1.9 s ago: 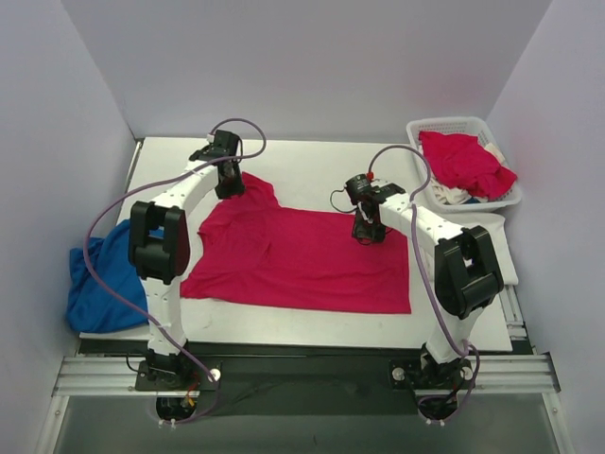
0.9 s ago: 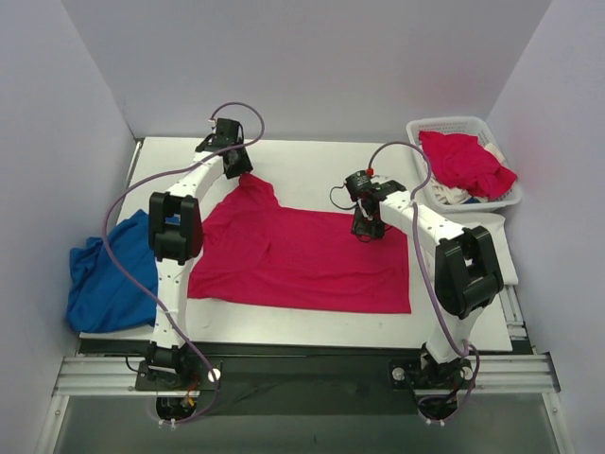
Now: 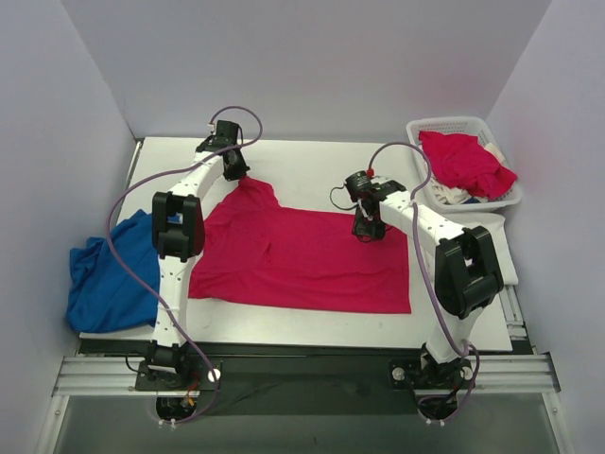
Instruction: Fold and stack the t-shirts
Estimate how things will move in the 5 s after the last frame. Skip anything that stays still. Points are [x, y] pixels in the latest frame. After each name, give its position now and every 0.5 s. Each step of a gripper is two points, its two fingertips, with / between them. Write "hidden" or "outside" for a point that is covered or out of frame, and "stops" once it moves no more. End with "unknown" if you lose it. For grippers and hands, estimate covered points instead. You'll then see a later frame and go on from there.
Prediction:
left gripper: [243, 178]/[237, 180] [244, 172]/[239, 174] [245, 169]/[240, 172] [245, 170]/[240, 173] [243, 165]/[239, 168] [239, 159]/[235, 162] [231, 162]/[228, 166] [219, 190]/[217, 194] [214, 221]/[211, 225] [210, 249]/[206, 255] [218, 256]/[201, 271]
right gripper: [354, 235]/[380, 238] [377, 224]/[398, 229] [392, 217]/[408, 221] [397, 218]/[408, 220] [404, 218]/[409, 219] [410, 214]/[415, 215] [412, 220]/[417, 221] [411, 242]/[415, 243] [411, 258]/[416, 259] [400, 259]/[421, 265] [366, 245]/[392, 250]

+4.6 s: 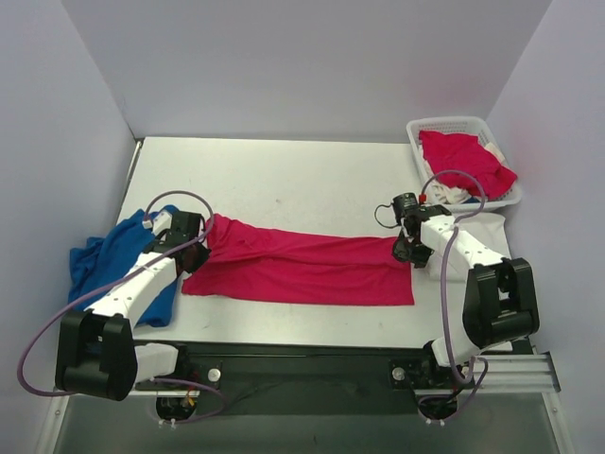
left gripper: [209, 254]/[204, 261] [220, 256]/[201, 273] [228, 237]/[205, 255] [225, 220]/[206, 238] [217, 221]/[203, 235] [212, 224]/[204, 233] [210, 227]/[205, 232] [208, 223]/[203, 228] [208, 221]/[203, 226] [208, 223]/[202, 229] [219, 233]/[200, 252]
right gripper: [397, 259]/[422, 266] [358, 242]/[385, 246] [293, 237]/[323, 234] [264, 245]/[290, 237] [253, 250]/[275, 242] [241, 254]/[260, 246] [246, 254]/[255, 250] [250, 267]/[256, 264] [255, 280]/[261, 277] [265, 280]/[274, 276] [297, 251]/[326, 246]

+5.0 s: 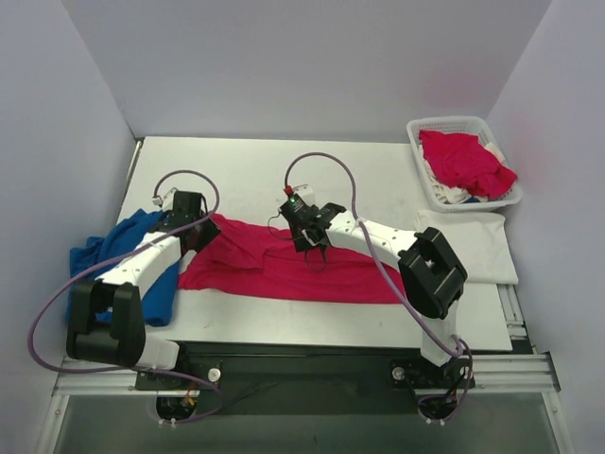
red t-shirt: [291, 265] [291, 265] [291, 265] [295, 265] [299, 266] [299, 265] [300, 258] [301, 250] [309, 225] [311, 221] [302, 227]
left gripper: [219, 232]/[200, 251] [219, 255]/[197, 275] [218, 259]/[202, 274] [216, 270]/[206, 281] [216, 281]/[207, 290] [220, 270]/[200, 287] [233, 243]/[212, 258] [246, 216]/[225, 229] [262, 168]/[243, 180] [272, 165]/[248, 180] [248, 133]/[237, 148]
right gripper: [297, 251]/[325, 246] [306, 253]/[336, 248] [309, 253]/[339, 248] [310, 253]/[340, 248] [310, 253]/[340, 249] [315, 252]/[345, 247] [331, 247]/[361, 245] [348, 242]/[377, 242] [352, 238]/[382, 237] [330, 269]/[359, 260] [317, 291]/[341, 278]

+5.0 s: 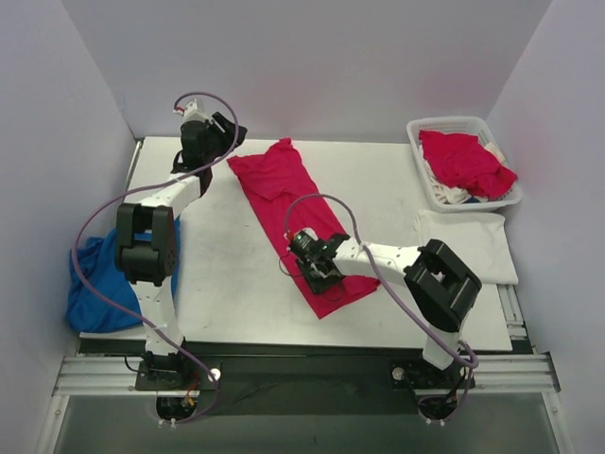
red t-shirt: [302, 227] [288, 247] [286, 250] [286, 250] [286, 250] [286, 250] [286, 250] [286, 250] [285, 250] [282, 250] [281, 235]
left gripper: [246, 131]/[236, 146] [237, 139]/[229, 152] [233, 186]/[216, 201] [248, 268]/[218, 288] [263, 308]/[234, 327] [274, 331]/[251, 345] [269, 337]/[253, 348] [268, 336]/[257, 345] [263, 335]/[259, 339] [255, 323]/[252, 327] [266, 298]/[263, 302]
right gripper: [316, 292]/[340, 279] [279, 321]/[297, 306] [319, 284]/[345, 279] [344, 296]/[369, 291] [341, 309]/[358, 304] [337, 324]/[337, 298] [337, 325]/[335, 303] [336, 325]/[333, 311] [332, 324]/[330, 320] [324, 326]/[321, 323] [323, 299]/[320, 295]

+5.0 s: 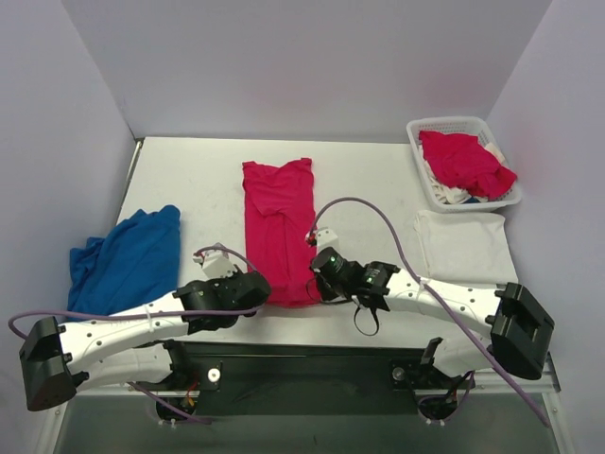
red t-shirt: [281, 235] [282, 226] [282, 220] [281, 217] stops
left gripper: [266, 298]/[263, 302] [259, 257]/[256, 260] [257, 234]/[253, 238] [254, 219]/[242, 227] [255, 219]/[237, 229] [259, 228]/[240, 236] [265, 237]/[248, 245] [265, 220]/[249, 227] [261, 194]/[244, 203] [258, 197]/[241, 205] [259, 217]/[242, 224]
right gripper: [323, 299]/[320, 295] [319, 258]/[316, 255] [316, 235]/[313, 232] [310, 217]/[320, 216] [301, 228]/[321, 226] [295, 244]/[315, 241] [297, 241]/[312, 238] [302, 217]/[314, 215] [313, 194]/[331, 194] [318, 203]/[343, 202] [301, 218]/[319, 215]

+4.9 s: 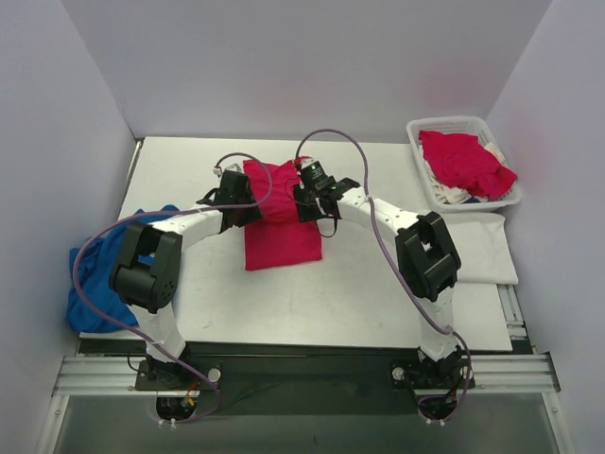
left gripper: [259, 219]/[242, 226] [257, 212]/[243, 219] [251, 204]/[236, 212] [244, 196]/[227, 204] [247, 227]/[224, 242] [251, 247]/[224, 268] [251, 251]/[224, 273] [254, 250]/[227, 272] [253, 254]/[230, 272] [253, 258]/[235, 272] [255, 258]/[244, 267]
right gripper: [301, 221]/[319, 219] [301, 209]/[319, 206] [313, 205]/[336, 204] [328, 205]/[357, 204] [327, 230]/[357, 230] [322, 249]/[341, 239] [318, 257]/[320, 231] [315, 255]/[314, 228] [315, 255]/[314, 234] [317, 254]/[316, 240] [317, 255]/[316, 247]

